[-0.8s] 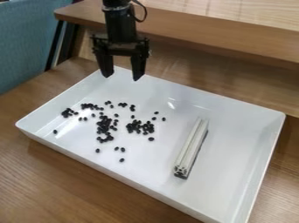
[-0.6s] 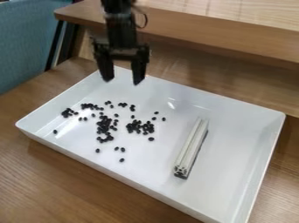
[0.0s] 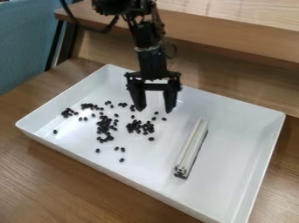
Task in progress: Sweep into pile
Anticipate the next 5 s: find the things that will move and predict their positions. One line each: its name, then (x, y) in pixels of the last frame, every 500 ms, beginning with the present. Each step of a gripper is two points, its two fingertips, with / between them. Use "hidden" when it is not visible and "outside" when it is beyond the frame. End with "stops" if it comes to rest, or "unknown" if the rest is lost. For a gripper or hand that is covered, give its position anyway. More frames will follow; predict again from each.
silver aluminum bar: (192, 148) (192, 148) (192, 148) (192, 148) (192, 148) (191, 148) (178, 142) (155, 133) (128, 122) (110, 114) (101, 110)
black beans: (113, 124) (113, 124) (113, 124) (113, 124) (113, 124) (113, 124) (113, 124) (108, 123) (101, 121) (90, 118) (83, 117)
black robot gripper: (141, 111)/(169, 113) (157, 124)/(186, 126) (173, 135)/(203, 139) (180, 142)/(212, 148) (181, 147)/(204, 155) (181, 150)/(199, 157) (169, 145)/(186, 152) (147, 135)/(162, 142) (119, 123)/(135, 130) (101, 115)/(117, 122) (92, 111)/(108, 117)

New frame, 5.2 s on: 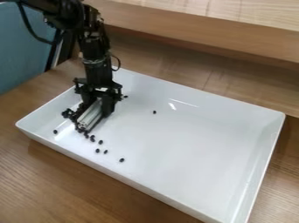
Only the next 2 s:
black robot gripper: (89, 110)/(106, 116) (81, 114)/(106, 119) (80, 107)/(107, 110) (85, 88)/(112, 88) (101, 86)/(128, 88)

